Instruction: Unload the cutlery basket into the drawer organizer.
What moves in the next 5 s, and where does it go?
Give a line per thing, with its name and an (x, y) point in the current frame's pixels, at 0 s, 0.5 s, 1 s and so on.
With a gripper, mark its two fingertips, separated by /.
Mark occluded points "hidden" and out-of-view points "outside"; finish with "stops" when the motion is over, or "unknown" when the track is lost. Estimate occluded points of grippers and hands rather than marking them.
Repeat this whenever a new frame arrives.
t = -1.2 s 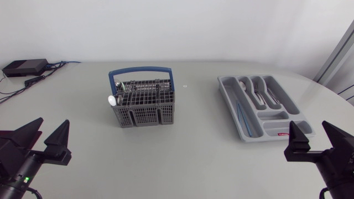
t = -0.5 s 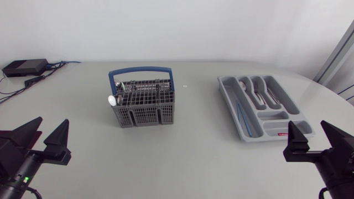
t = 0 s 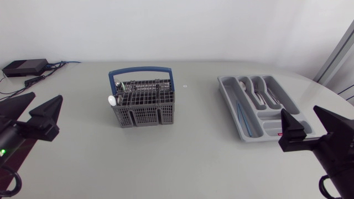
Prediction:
gray cutlery basket with blue handle: (143, 100) (143, 100) (143, 100) (143, 100) (145, 99) (152, 99) (160, 110) (162, 115) (163, 120) (164, 123) (164, 123)
white plastic spoon: (116, 108) (116, 108) (116, 108) (116, 108) (118, 107) (124, 107) (131, 119) (131, 125) (131, 130) (131, 134) (131, 134)
robot's left gripper: (39, 97)/(71, 101) (69, 91)/(93, 93) (84, 97)/(99, 100) (99, 98)/(111, 101) (109, 99)/(120, 103) (116, 100)/(127, 105) (123, 112)/(133, 119) (122, 120)/(131, 130) (113, 118)/(123, 129) (100, 124)/(109, 139) (111, 123)/(123, 134)
robot's right gripper: (279, 110)/(313, 108) (245, 95)/(274, 90) (217, 107)/(240, 94) (191, 98)/(211, 87) (168, 90)/(186, 81) (171, 85)/(177, 81) (184, 94)/(187, 92) (185, 112)/(197, 103) (199, 120)/(219, 102) (209, 143)/(225, 123) (210, 143)/(226, 123)

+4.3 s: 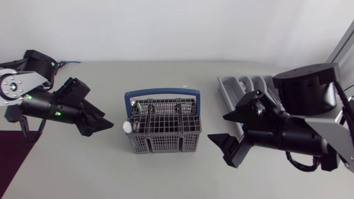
white plastic spoon: (131, 134) (131, 134) (131, 134) (131, 134) (131, 132) (131, 128) (128, 127) (124, 121) (124, 117) (145, 130) (167, 144)
robot's left gripper: (106, 119)/(115, 132) (105, 122)/(116, 137) (118, 127)/(129, 135) (123, 130)/(129, 134) (127, 132)/(129, 133) (128, 126)/(129, 127) (124, 125)/(125, 125) (119, 119)/(120, 119) (119, 115)/(120, 115) (114, 108)/(115, 109) (152, 135)/(152, 137)
robot's right gripper: (207, 139)/(224, 119) (209, 144)/(226, 124) (211, 147)/(227, 127) (211, 149)/(227, 128) (213, 149)/(229, 129) (212, 149)/(229, 129) (193, 162)/(207, 135) (184, 164)/(198, 136) (181, 168)/(194, 139) (182, 164)/(196, 132) (192, 171)/(202, 132)

